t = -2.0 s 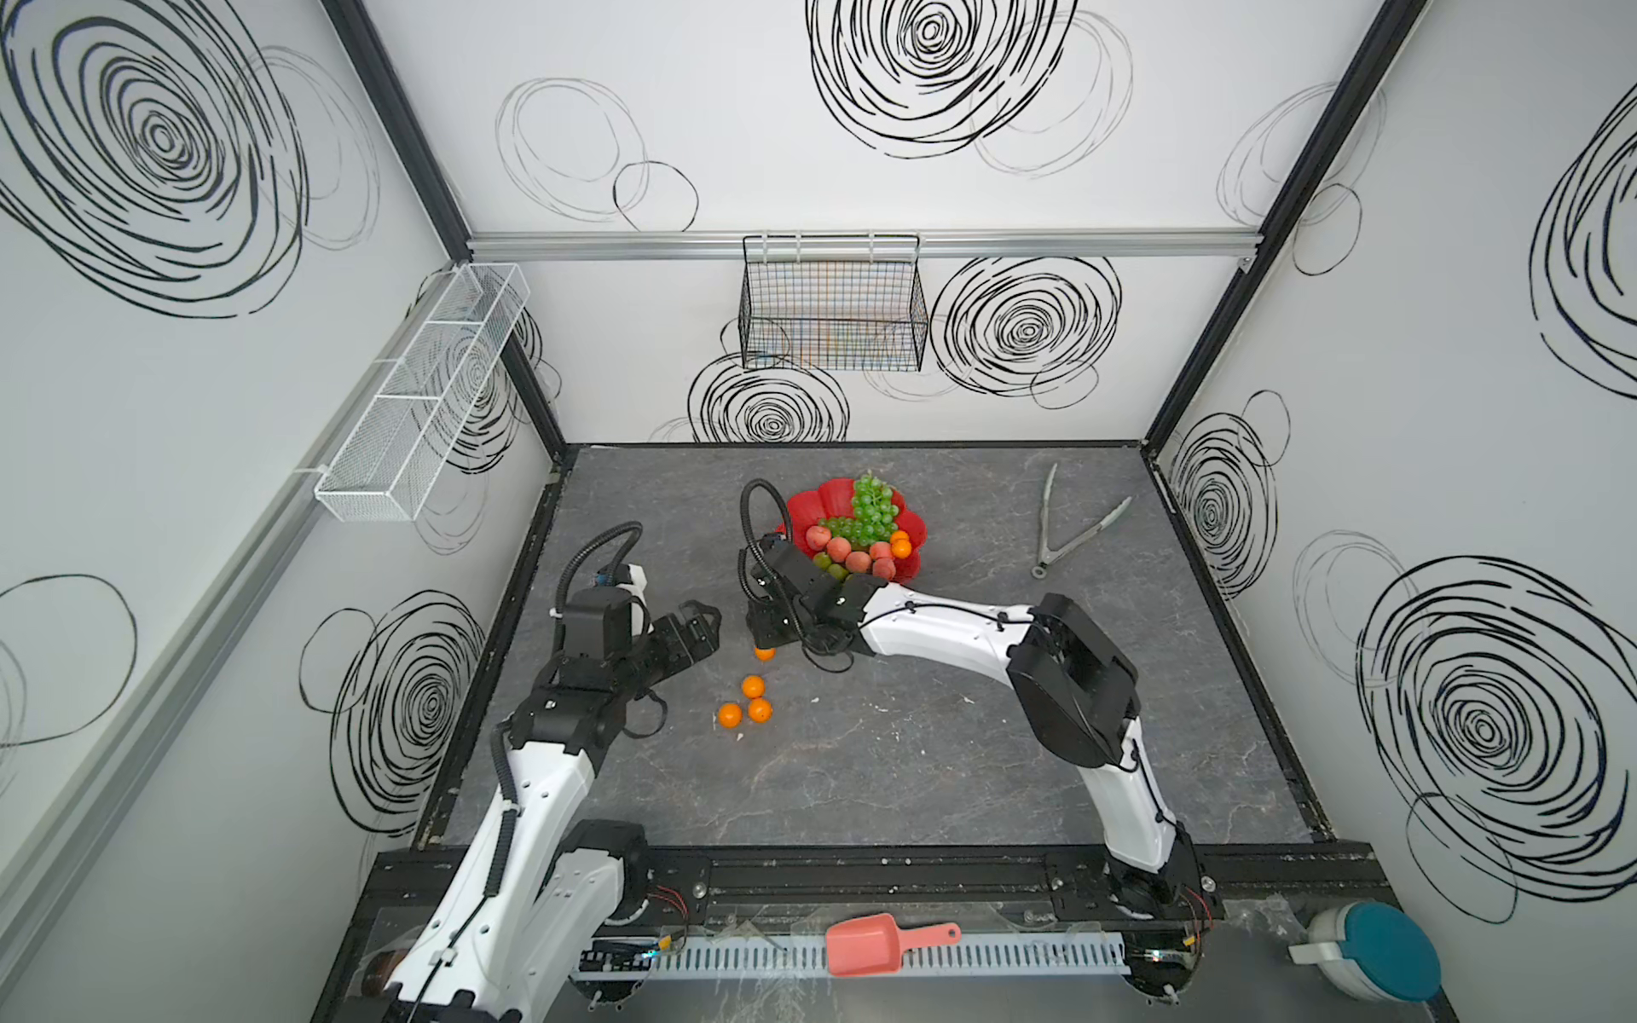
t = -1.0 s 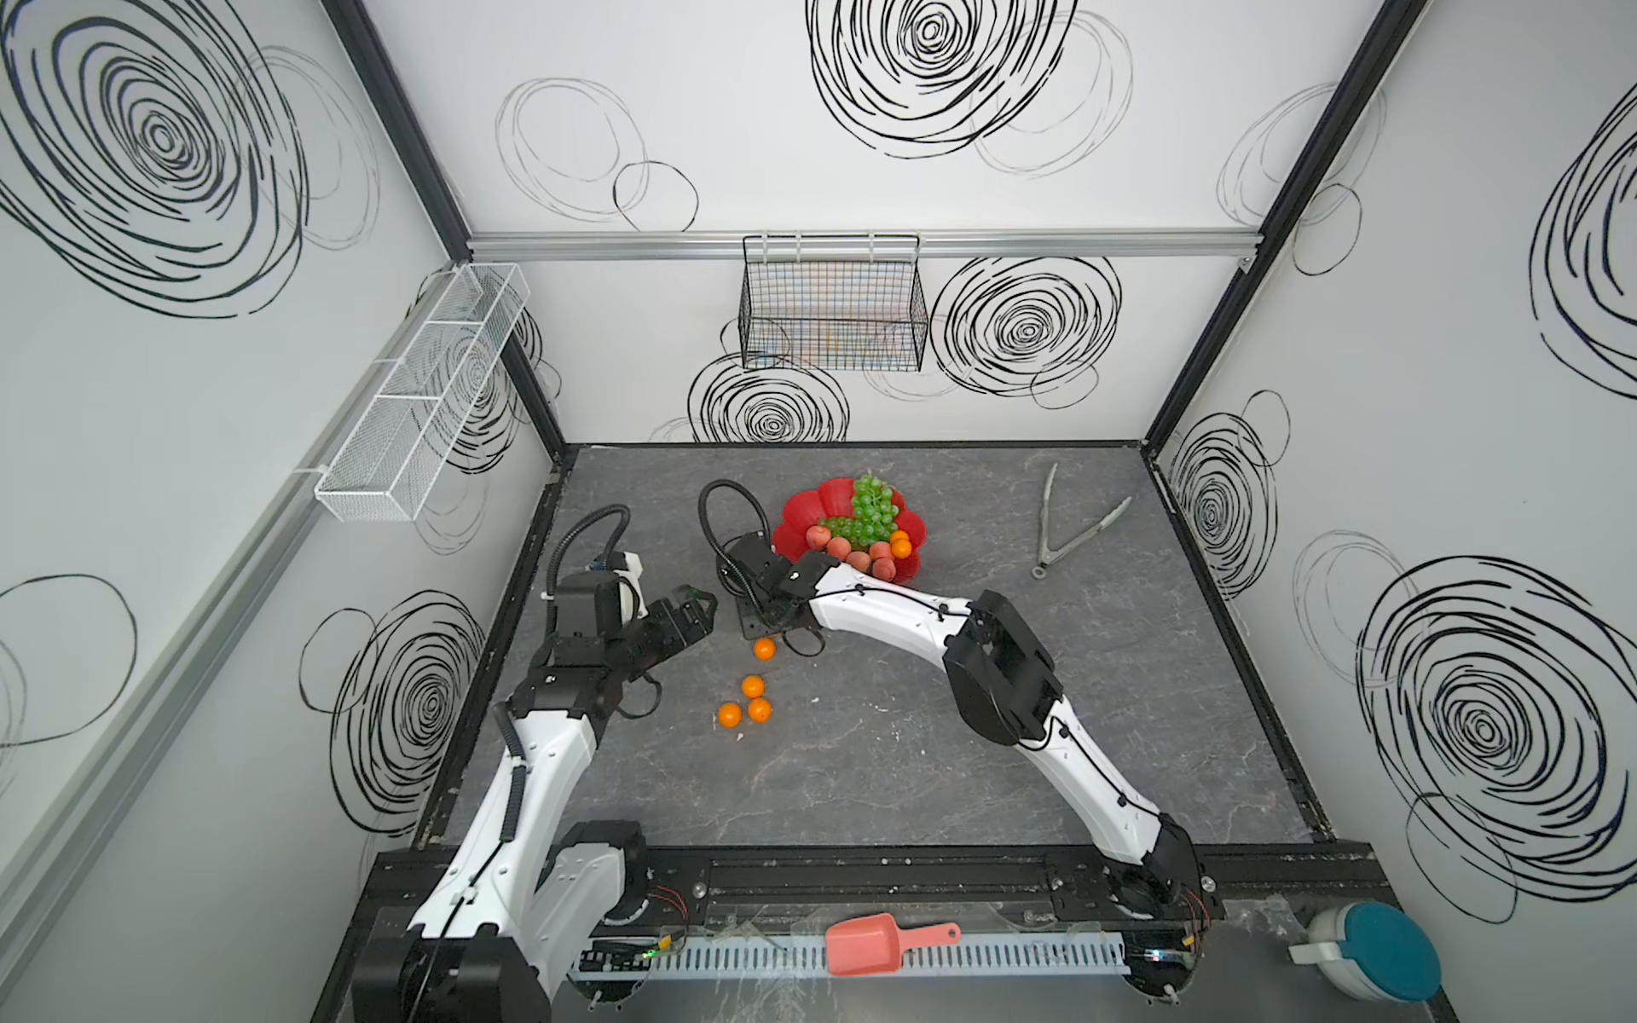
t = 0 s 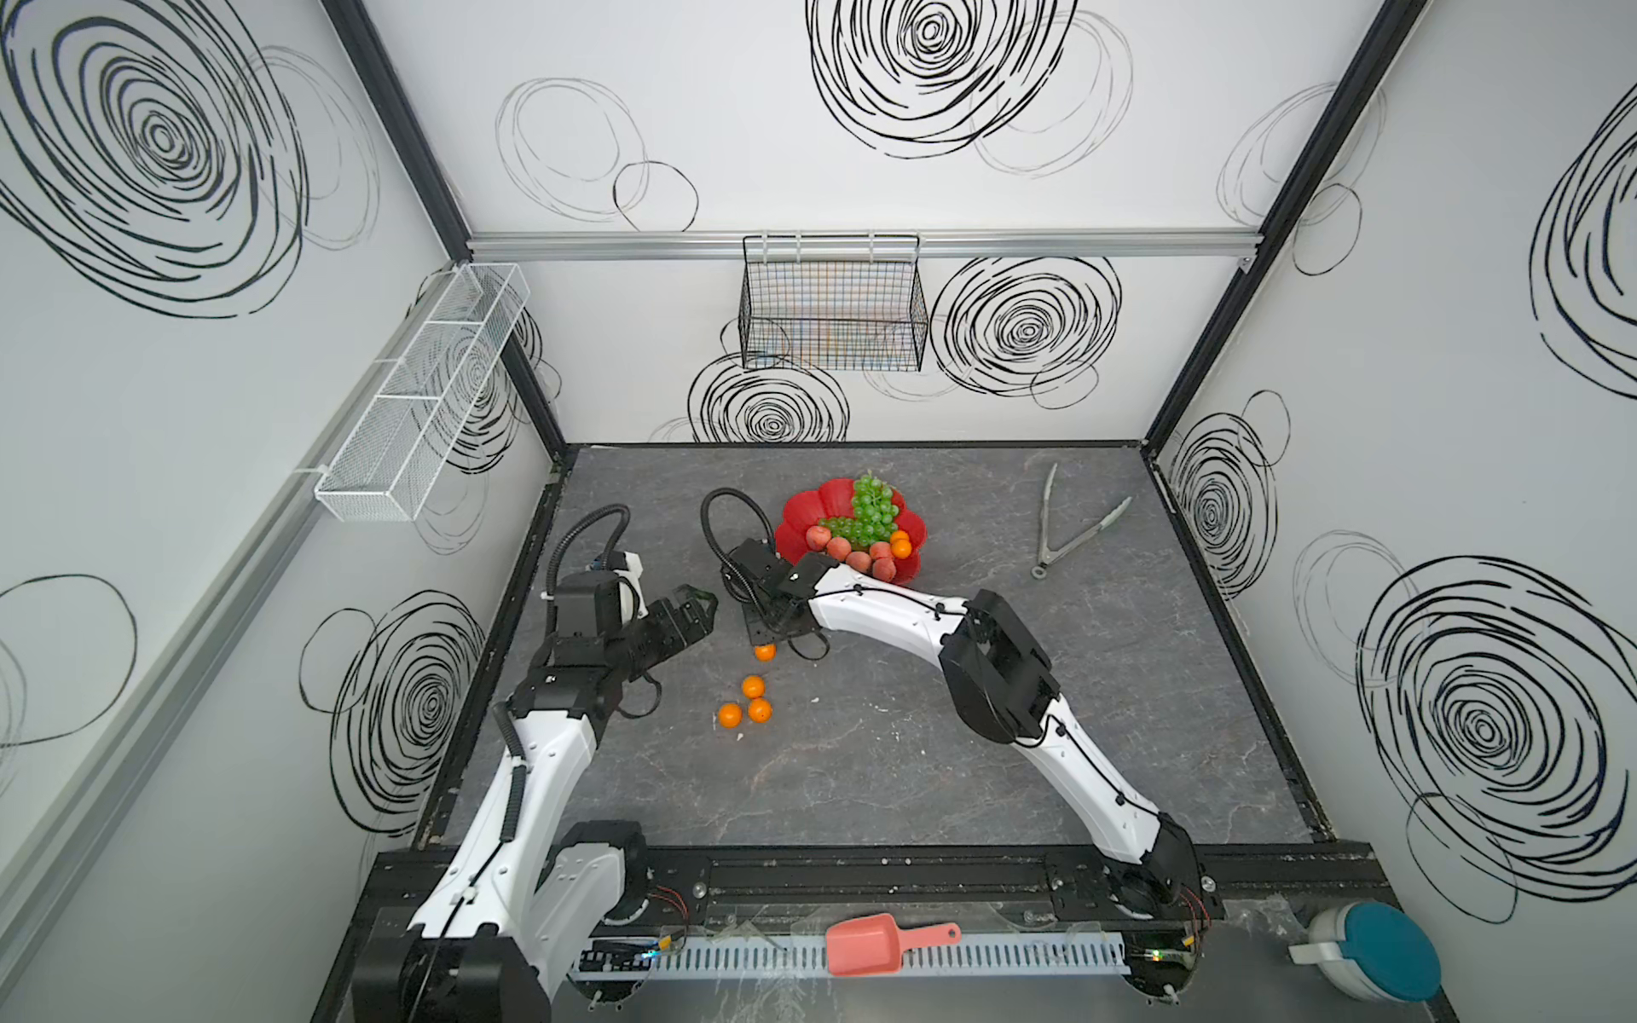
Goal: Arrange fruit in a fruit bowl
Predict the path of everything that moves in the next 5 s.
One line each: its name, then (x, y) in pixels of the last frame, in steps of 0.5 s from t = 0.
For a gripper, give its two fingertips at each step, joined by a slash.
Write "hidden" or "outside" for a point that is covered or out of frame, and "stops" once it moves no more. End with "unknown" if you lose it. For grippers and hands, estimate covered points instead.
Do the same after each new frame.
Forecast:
left gripper: (696, 591)/(716, 606) (710, 591)/(728, 607) (751, 599)/(766, 616) (797, 604)/(809, 622) (825, 601)/(835, 619) (836, 585)/(844, 603) (836, 581)/(844, 599) (836, 578)/(843, 596) (823, 576)/(831, 594) (781, 592)/(795, 608) (745, 601)/(761, 617)
right gripper: (754, 629)/(765, 609) (775, 626)/(782, 605) (816, 614)/(821, 593) (864, 600)/(869, 580) (900, 579)/(906, 559) (907, 568)/(912, 548) (902, 569)/(909, 549) (898, 570)/(905, 550) (899, 569)/(906, 544) (870, 599)/(875, 572) (826, 630)/(833, 602)

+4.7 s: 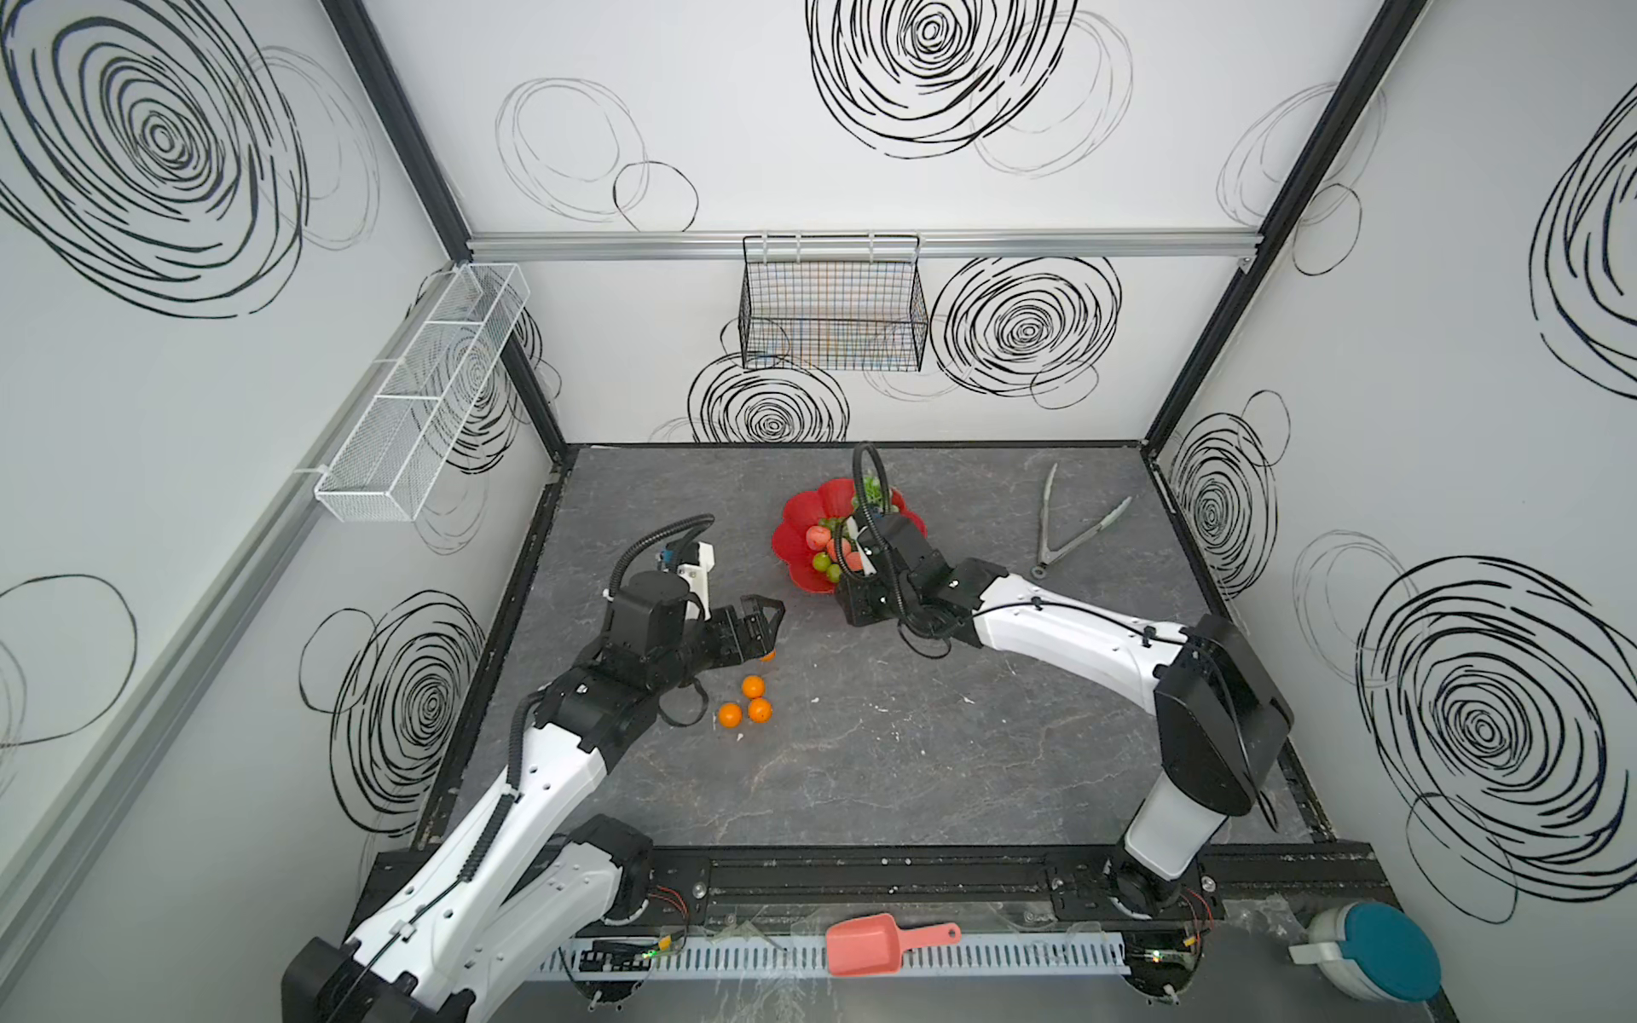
left gripper: (767, 598)/(783, 614) (733, 603)/(750, 618) (699, 607)/(717, 622) (686, 609)/(703, 624) (687, 609)/(705, 624) (691, 610)/(709, 625) (704, 612)/(722, 627) (745, 613)/(762, 628) (772, 606)/(787, 623) (799, 600)/(811, 617) (823, 588)/(832, 606)
right gripper: (852, 616)/(857, 588) (813, 637)/(821, 608) (775, 657)/(784, 629) (757, 663)/(767, 637) (756, 661)/(766, 638) (763, 664)/(773, 644) (777, 669)/(786, 649) (810, 660)/(817, 639) (843, 634)/(849, 614) (876, 609)/(881, 588) (899, 577)/(904, 557)

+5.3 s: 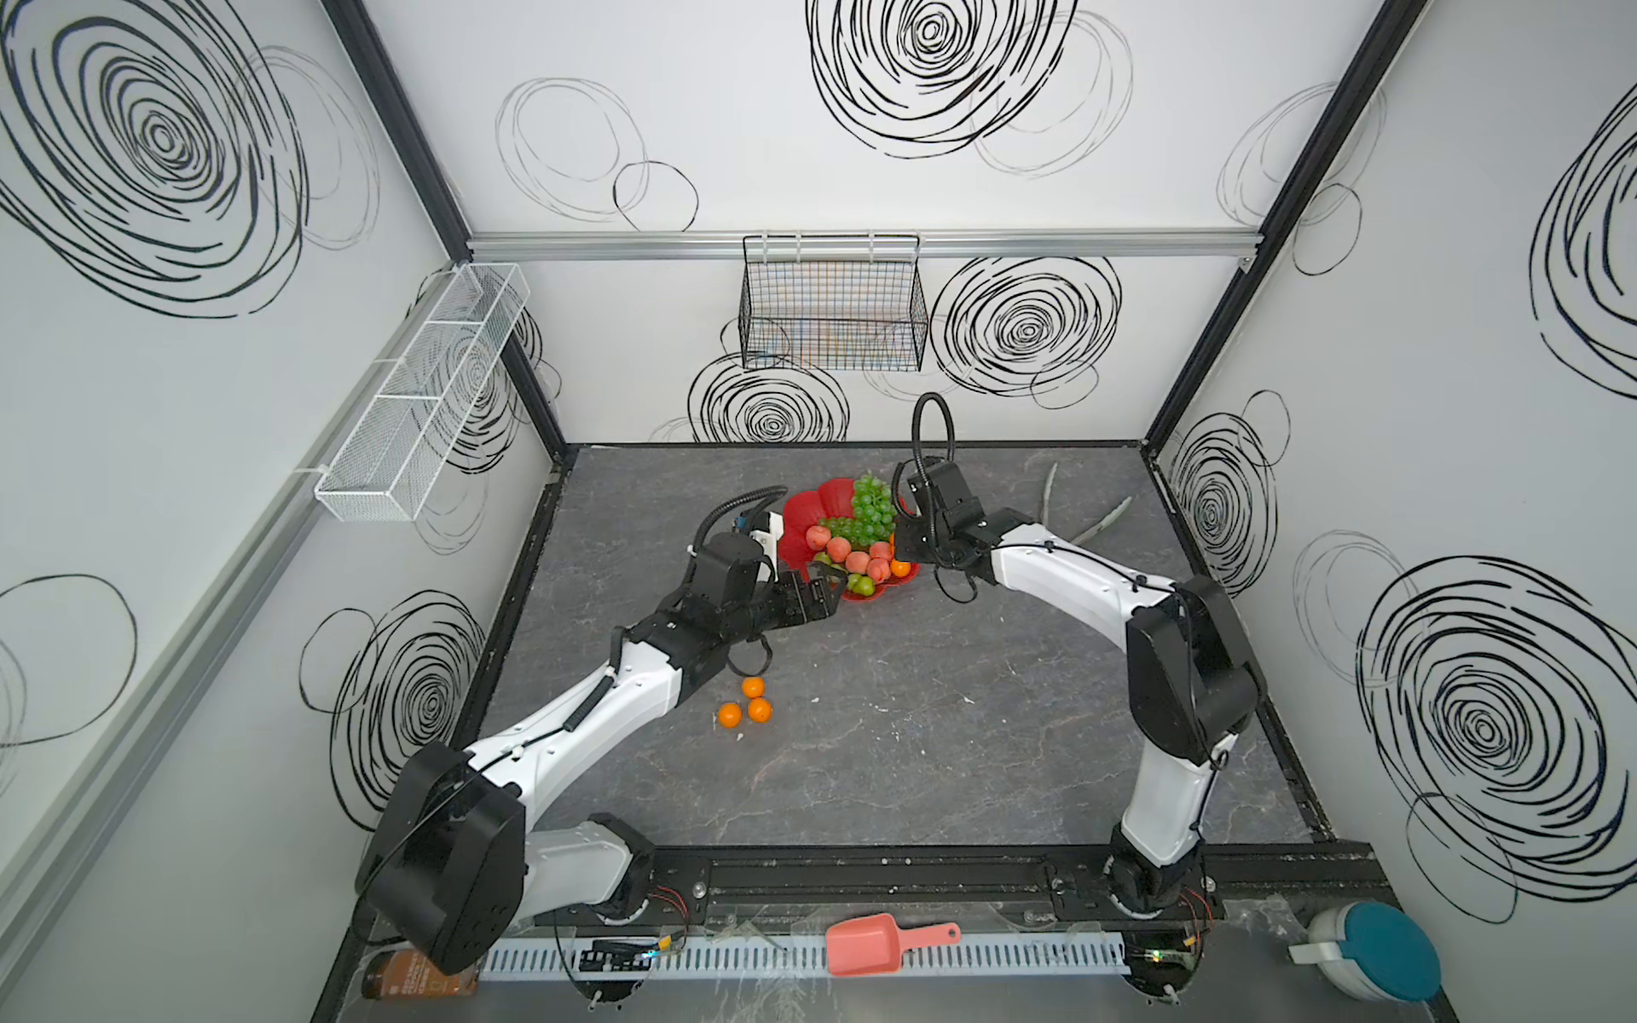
left gripper: (834, 575)/(842, 593) (834, 570)/(842, 588) (834, 570)/(842, 588) (832, 570)/(840, 588) (818, 575)/(827, 592) (776, 609)/(790, 625) (722, 620)/(740, 635) (674, 623)/(695, 641) (657, 622)/(678, 640) stops
right gripper: (905, 552)/(911, 532) (900, 537)/(905, 517) (903, 534)/(908, 512) (906, 532)/(911, 508) (903, 544)/(908, 519) (875, 606)/(880, 581) (824, 662)/(830, 636) (762, 688)/(769, 660) (746, 695)/(755, 669) stops

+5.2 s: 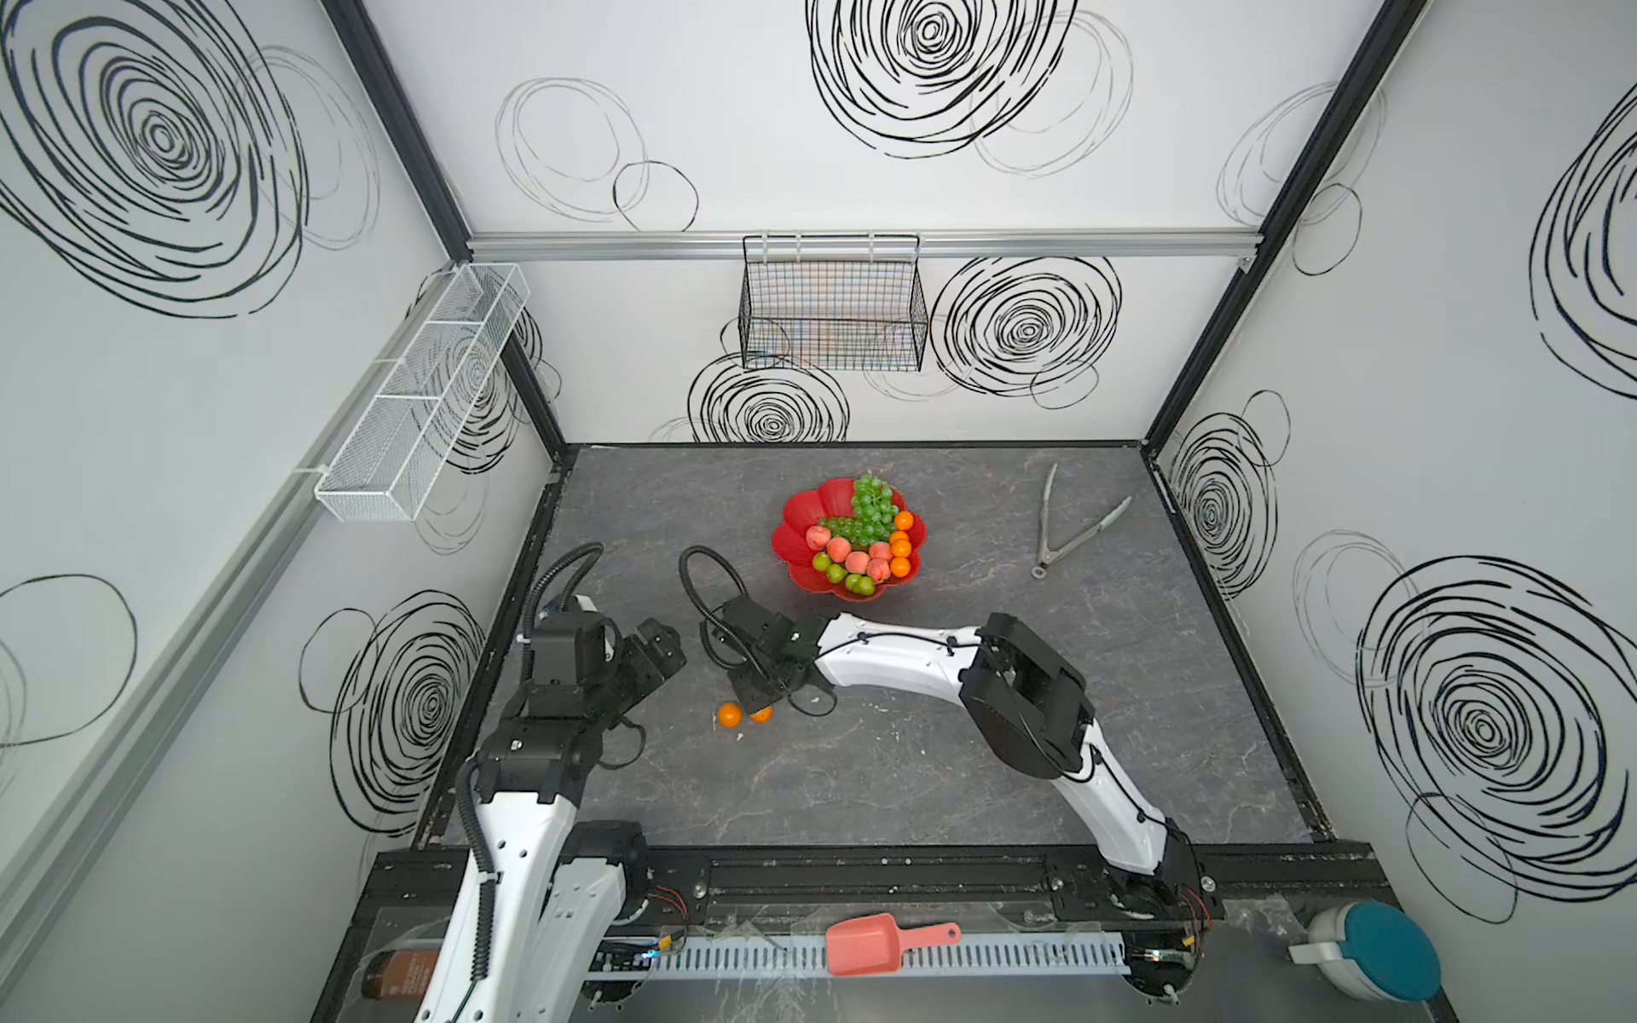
left gripper: (660, 619)/(680, 637) (684, 611)/(703, 627) (739, 610)/(756, 627) (794, 602)/(808, 620) (813, 588)/(824, 606) (805, 576)/(814, 594) (795, 568)/(806, 586) (788, 566)/(799, 584) (767, 580)/(780, 596) (730, 610)/(747, 625) (697, 634)/(716, 651)
right gripper: (744, 698)/(757, 678) (775, 686)/(785, 666) (814, 671)/(822, 651) (858, 628)/(864, 607) (886, 577)/(891, 556) (889, 551)/(894, 530) (883, 544)/(890, 523) (883, 545)/(890, 521) (877, 551)/(883, 525) (844, 603)/(850, 577) (796, 679)/(804, 652)

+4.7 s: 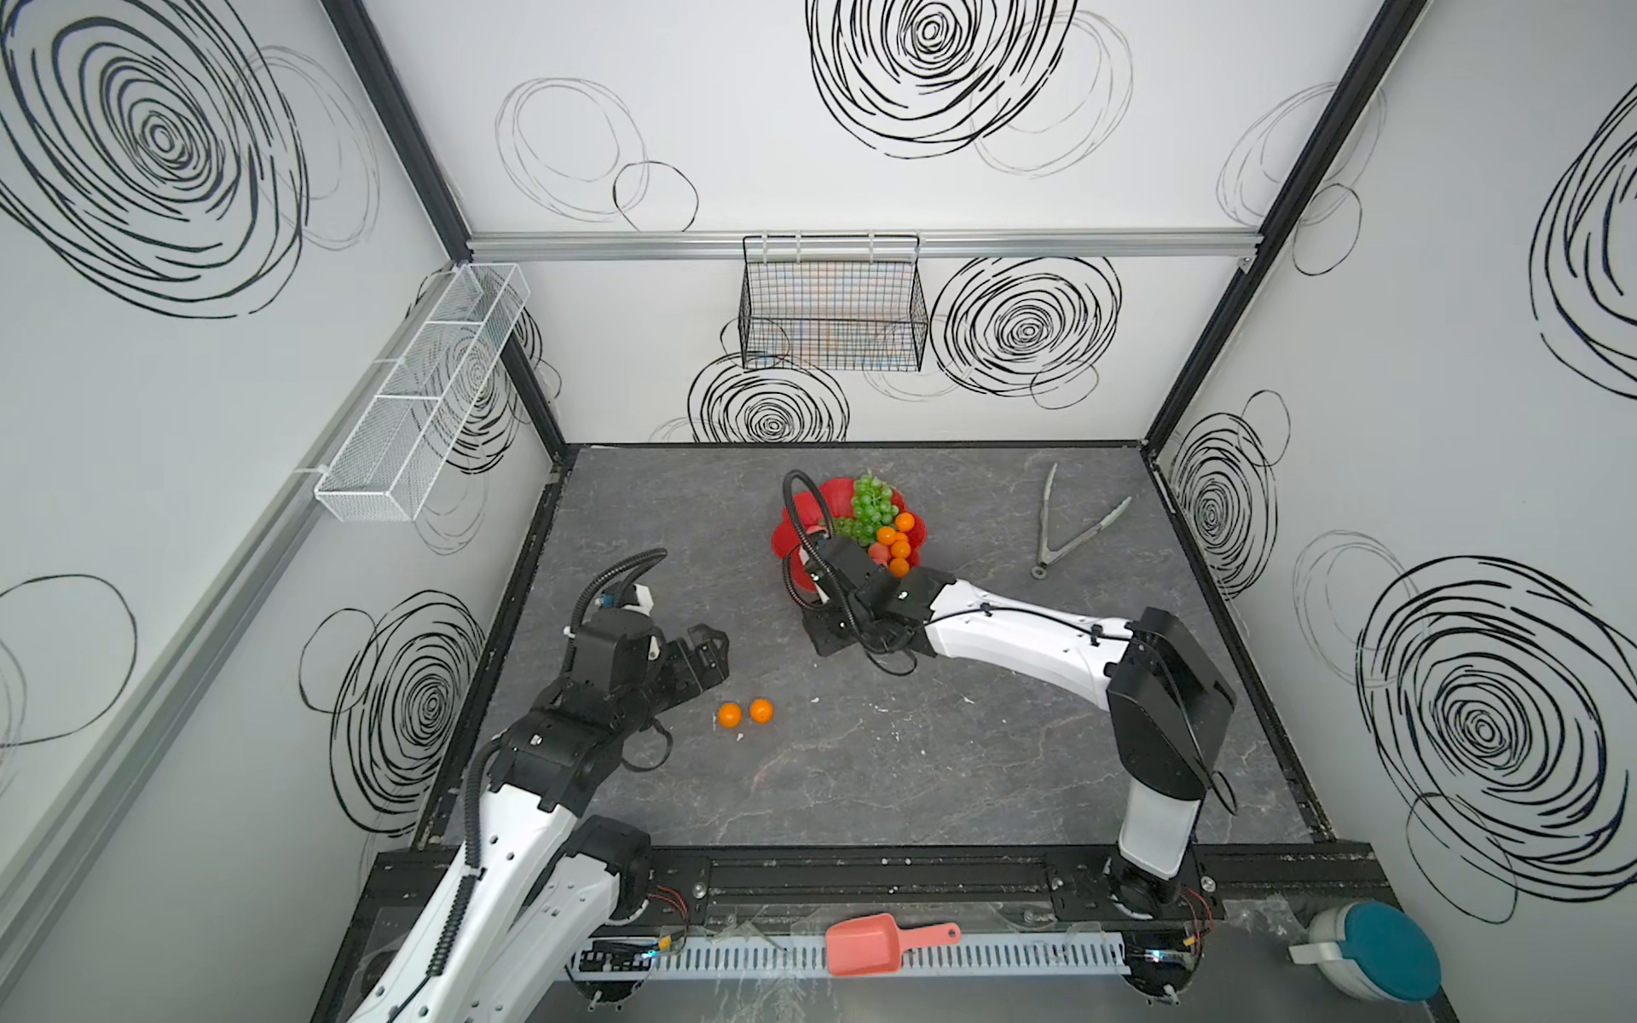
left gripper: (711, 627)/(729, 642) (685, 641)/(705, 658) (678, 646)/(698, 664) (678, 647)/(698, 665) (678, 650)/(698, 668) (680, 648)/(701, 666) (700, 638)/(721, 656) (736, 630)/(756, 647) (773, 622)/(791, 637) (797, 589)/(809, 607) (805, 577)/(816, 595)
right gripper: (818, 644)/(826, 619) (776, 709)/(784, 681) (759, 723)/(769, 696) (759, 721)/(769, 699) (760, 724)/(770, 703) (761, 722)/(771, 702) (775, 708)/(785, 688) (817, 666)/(825, 646) (859, 624)/(864, 604) (892, 565)/(897, 545) (891, 547)/(896, 527)

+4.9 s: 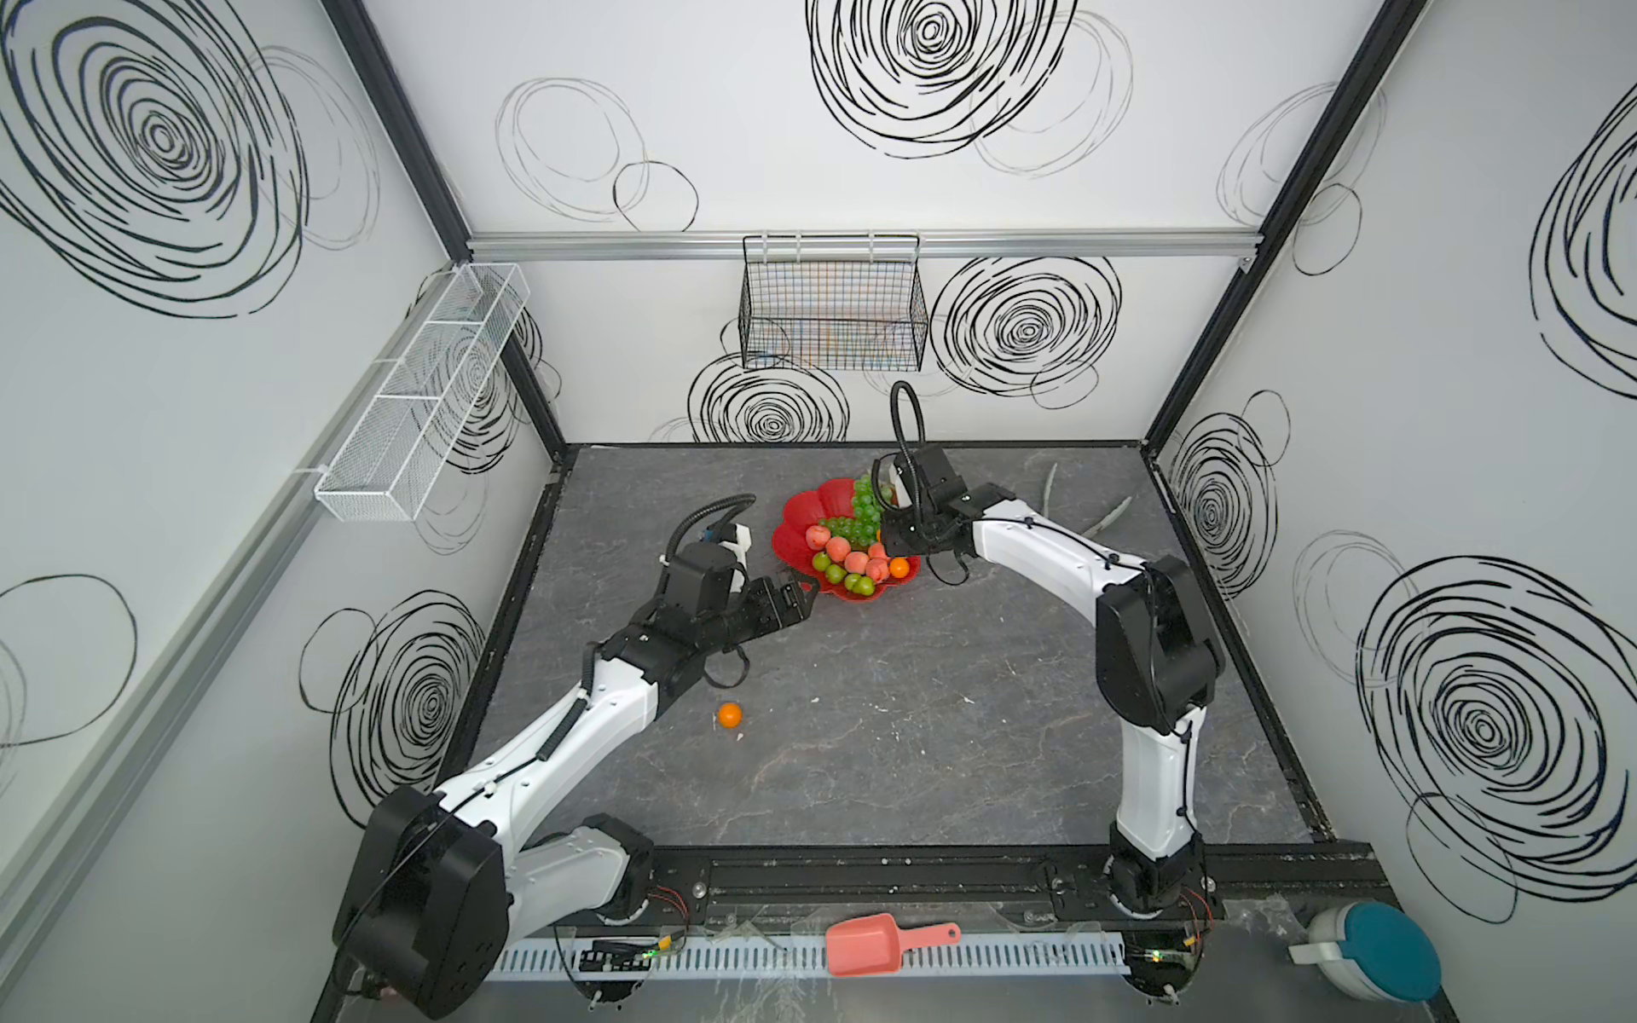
left gripper: (806, 578)/(816, 596) (803, 573)/(813, 591) (787, 562)/(799, 580) (776, 553)/(788, 571) (773, 550)/(785, 568) (752, 559)/(766, 576) (699, 582)/(717, 598) (656, 615)/(676, 632) (641, 628)/(662, 646) stops
right gripper: (890, 547)/(895, 527) (898, 547)/(903, 527) (874, 544)/(879, 524) (858, 545)/(864, 525) (857, 551)/(866, 529) (844, 566)/(854, 542) (812, 599)/(821, 574) (771, 672)/(779, 646) (743, 708)/(753, 683) (729, 721)/(739, 696) (724, 726)/(734, 703)

